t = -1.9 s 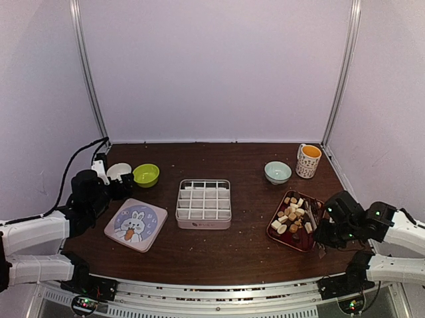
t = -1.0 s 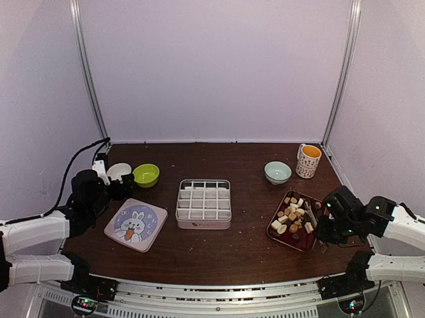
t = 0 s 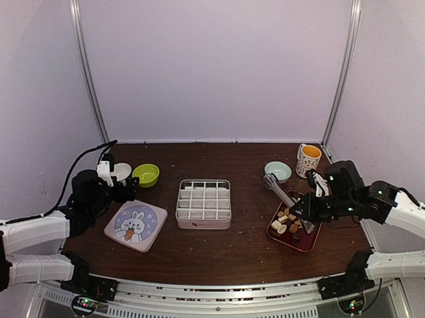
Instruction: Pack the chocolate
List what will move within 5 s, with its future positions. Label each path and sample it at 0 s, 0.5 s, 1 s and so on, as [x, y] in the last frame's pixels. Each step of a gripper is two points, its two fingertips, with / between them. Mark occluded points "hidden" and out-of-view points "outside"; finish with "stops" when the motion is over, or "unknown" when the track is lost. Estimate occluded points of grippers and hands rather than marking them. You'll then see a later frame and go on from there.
metal tongs: [288, 201] [255, 193] [246, 192] [244, 192] [244, 193] [244, 193] [254, 189] [279, 196] [307, 215] [323, 228] [324, 232]
dark chocolate piece: [270, 179] [232, 174] [226, 175] [226, 176] [225, 180] [224, 186] stops
robot's right gripper: [290, 211]/[293, 212] [259, 204]/[262, 204] [252, 203]/[256, 203] [251, 203]/[255, 202] [250, 204]/[255, 204] [249, 204]/[255, 203] [255, 200]/[262, 199] [282, 206]/[289, 205] [309, 225]/[316, 225] [326, 239]/[333, 239] [325, 241]/[334, 241]

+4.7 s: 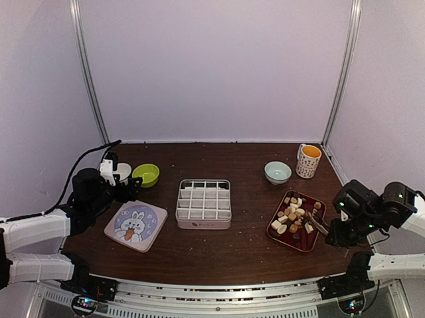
metal tongs: [326, 231] [323, 233] [323, 233] [324, 233] [322, 234] [322, 228] [311, 211] [269, 194] [252, 192] [234, 189] [225, 189]
dark chocolate piece: [307, 216] [307, 216] [307, 216] [309, 215] [309, 216] [308, 210] [295, 192] [251, 175] [234, 172] [217, 170] [208, 171]
robot's left gripper: [119, 176]/[141, 179] [119, 176]/[141, 179] [120, 176]/[141, 179] [120, 177]/[142, 180] [120, 177]/[142, 180] [120, 177]/[142, 180] [120, 176]/[142, 179] [121, 176]/[142, 179] [114, 181]/[133, 173] [114, 178]/[130, 168] [120, 180]/[136, 172]
robot's right gripper: [326, 240]/[334, 240] [325, 241]/[334, 241] [324, 241]/[333, 241] [324, 241]/[334, 240] [322, 241]/[331, 241] [323, 236]/[330, 236] [312, 216]/[319, 216] [268, 202]/[274, 203] [240, 195]/[246, 195] [228, 195]/[234, 195] [227, 200]/[234, 200]

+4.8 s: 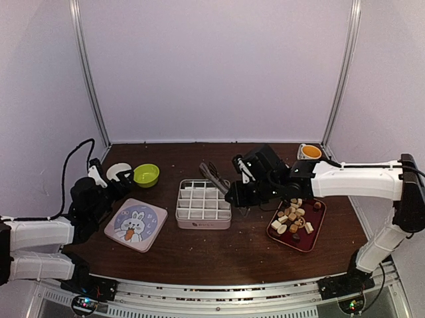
metal tongs: [224, 187] [226, 192] [227, 197] [243, 199] [261, 202] [285, 215] [307, 227] stops
dark chocolate piece: [207, 168] [209, 176] [210, 184] stops
robot's left gripper: [115, 181]/[132, 171] [125, 177]/[142, 172] [128, 167]/[146, 167] [127, 167]/[145, 168] [129, 168]/[147, 170] [130, 168]/[148, 170] stops
robot's right gripper: [226, 198]/[232, 198] [228, 201]/[234, 200] [229, 206]/[237, 205] [231, 205]/[239, 205] [255, 205]/[264, 205] [289, 223]/[297, 222] [311, 240]/[319, 239] [318, 244]/[327, 243] [313, 237]/[322, 237] [310, 236]/[319, 235] [310, 238]/[320, 237]

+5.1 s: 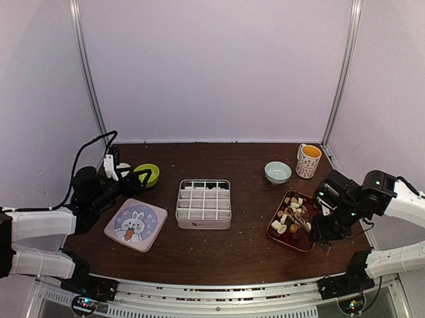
metal tongs: [308, 230] [307, 230] [307, 228] [308, 226] [310, 228] [311, 229] [313, 227] [316, 223] [319, 226] [321, 226] [323, 225]
dark chocolate piece: [298, 216] [298, 216] [298, 216] [298, 216] [298, 216] [298, 216] [298, 216] [298, 216] [300, 214] [304, 212] [306, 213]
robot's right gripper: [310, 238]/[320, 237] [308, 239]/[317, 238] [310, 232]/[317, 232] [310, 232]/[320, 232] [312, 237]/[322, 236] [312, 237]/[320, 237] [312, 231]/[319, 231] [316, 226]/[323, 226] [321, 233]/[328, 234] [324, 231]/[332, 231] [325, 231]/[333, 232]

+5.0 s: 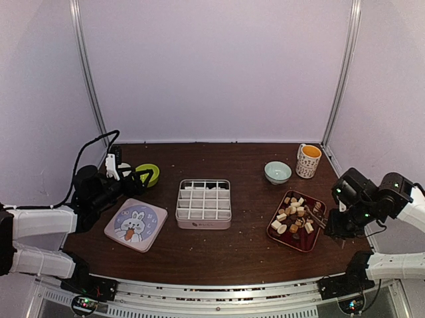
metal tongs: [323, 225] [318, 223] [317, 225] [317, 226] [317, 225] [310, 207] [268, 188] [223, 186] [215, 188] [215, 188] [222, 183]
dark chocolate piece: [306, 213] [306, 213] [305, 211] [304, 210] [304, 208] [294, 191] [247, 169] [202, 168] [196, 173] [196, 176] [198, 185]
robot's right gripper: [325, 231]/[333, 232] [320, 229]/[328, 230] [318, 231]/[326, 232] [317, 233]/[325, 233] [318, 230]/[324, 231] [311, 213]/[316, 215] [268, 194]/[273, 195] [224, 192]/[229, 193] [217, 196]/[223, 196] [217, 196]/[223, 196] [224, 191]/[231, 191]

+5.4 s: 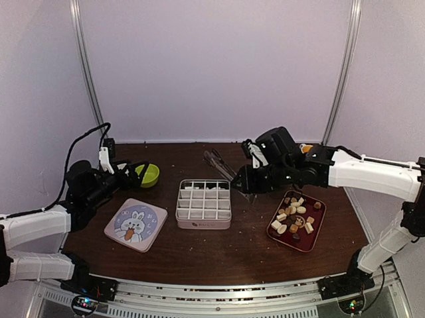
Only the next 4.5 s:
metal tongs: [230, 174] [232, 170] [245, 164] [264, 172] [284, 185] [302, 204] [315, 219] [323, 222] [328, 224] [327, 228]
robot's left gripper: [130, 161]/[147, 162] [111, 167]/[134, 170] [88, 167]/[112, 168] [87, 167]/[111, 169] [87, 165]/[111, 167] [87, 164]/[110, 162] [113, 181]/[132, 176] [130, 180]/[148, 178] [113, 164]/[135, 168] [114, 169]/[136, 175]
robot's right gripper: [232, 184]/[239, 184] [236, 179]/[242, 179] [249, 173]/[254, 173] [265, 178]/[271, 178] [286, 193]/[292, 193] [305, 215]/[311, 215] [320, 229]/[327, 229] [325, 230]/[332, 230] [330, 229]/[337, 229] [331, 238]/[339, 238]

